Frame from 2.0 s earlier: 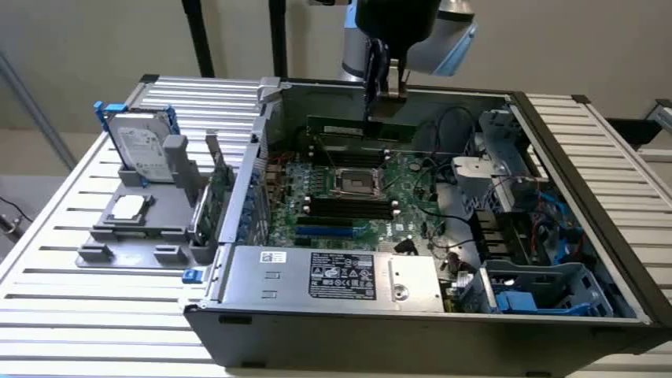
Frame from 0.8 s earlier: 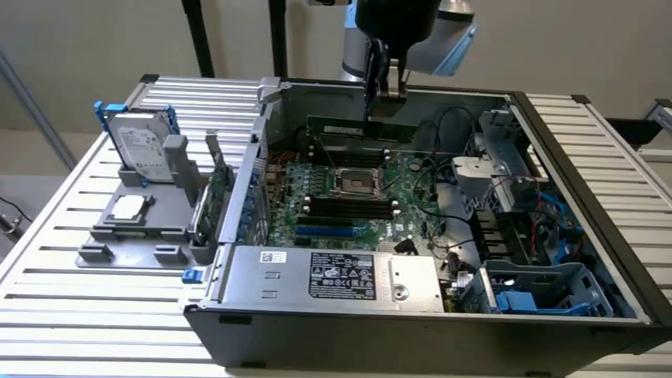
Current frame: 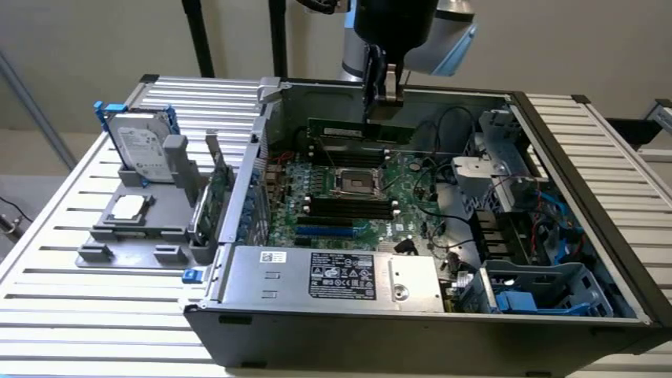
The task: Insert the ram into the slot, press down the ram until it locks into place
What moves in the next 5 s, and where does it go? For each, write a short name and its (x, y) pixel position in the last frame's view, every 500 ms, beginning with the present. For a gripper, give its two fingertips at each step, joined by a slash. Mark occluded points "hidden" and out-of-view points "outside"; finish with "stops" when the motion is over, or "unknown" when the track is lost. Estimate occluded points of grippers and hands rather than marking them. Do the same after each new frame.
green RAM stick: (360, 131) (359, 134) (359, 136) (358, 139) (357, 141) (357, 145) (357, 149) (357, 154) (356, 160) (356, 164) (355, 168)
gripper: (370, 127)/(370, 129) (368, 126)/(368, 128) (366, 128)/(367, 130) (365, 133)/(366, 134) (364, 138)/(365, 140) (364, 143)/(364, 145) (364, 147)/(364, 148) (363, 152)/(364, 153) (363, 157)/(363, 159) (362, 162)/(363, 163) (362, 166)/(362, 168)

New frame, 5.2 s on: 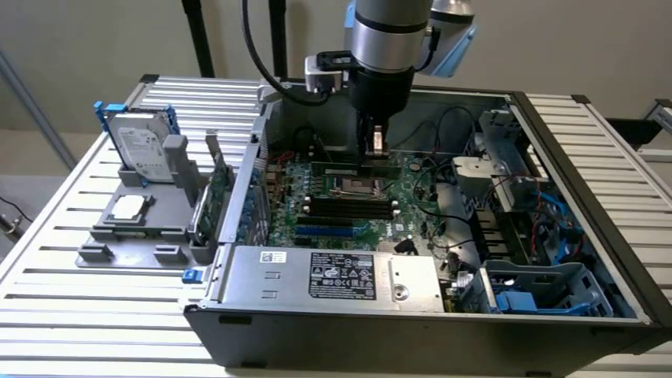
green RAM stick: (355, 170) (355, 175) (355, 179) (355, 184) (354, 188) (354, 193) (353, 197) (353, 200) stops
gripper: (362, 168)/(362, 170) (361, 173)/(361, 174) (360, 177)/(360, 179) (359, 182)/(359, 183) (358, 186)/(359, 188) (358, 190)/(359, 192) (357, 194)/(357, 196) (356, 197)/(357, 199) stops

